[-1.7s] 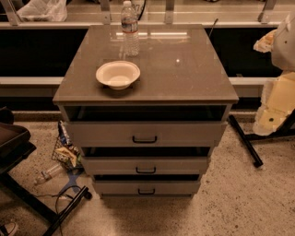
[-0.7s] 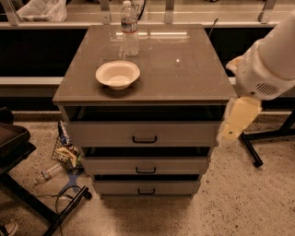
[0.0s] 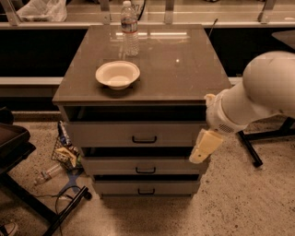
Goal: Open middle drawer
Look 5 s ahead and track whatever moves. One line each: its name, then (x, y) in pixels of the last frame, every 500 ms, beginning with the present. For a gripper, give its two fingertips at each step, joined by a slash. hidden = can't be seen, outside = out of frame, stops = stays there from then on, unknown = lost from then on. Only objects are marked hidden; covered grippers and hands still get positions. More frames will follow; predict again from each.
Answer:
robot gripper: (206, 97)/(194, 161) (201, 115)/(184, 175) (199, 121)/(178, 177) (199, 121)/(175, 174) (194, 134)/(172, 184) (186, 148)/(168, 195) (179, 150)/(163, 194) (173, 149)/(159, 191) (167, 151)/(156, 184) (163, 154)/(156, 176) (162, 158)/(159, 169)

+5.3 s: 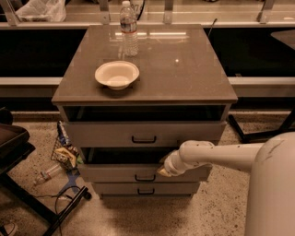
gray drawer with black handle: (145, 166) (145, 167) (146, 169) (146, 170) (146, 173) (146, 174) (146, 176) (145, 178) (145, 180) stops
robot gripper: (161, 160)/(158, 171) (161, 162)/(158, 173) (161, 168)/(159, 178) (161, 168)/(159, 178) (163, 175)/(161, 185) (163, 177)/(162, 187) (165, 183)/(164, 192) (169, 194)/(168, 202) (173, 206)/(172, 213) (175, 208)/(174, 214) (174, 190)/(175, 196)

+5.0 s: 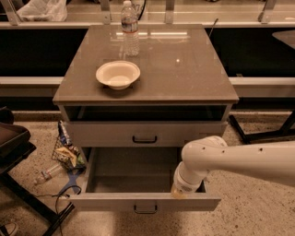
gray drawer with black handle: (145, 181) (145, 181) (145, 181) (145, 181) (145, 183) (145, 186) (145, 186) (145, 189) (145, 192) (145, 194) (145, 195)
robot gripper: (174, 190)/(175, 196) (177, 176)/(177, 181) (181, 168)/(181, 172) (180, 170)/(180, 174) (181, 184)/(181, 189) (182, 198)/(181, 202) (182, 200)/(181, 204) (182, 205)/(182, 209) (182, 211)/(182, 215) (181, 215)/(181, 220) (181, 216)/(181, 220)

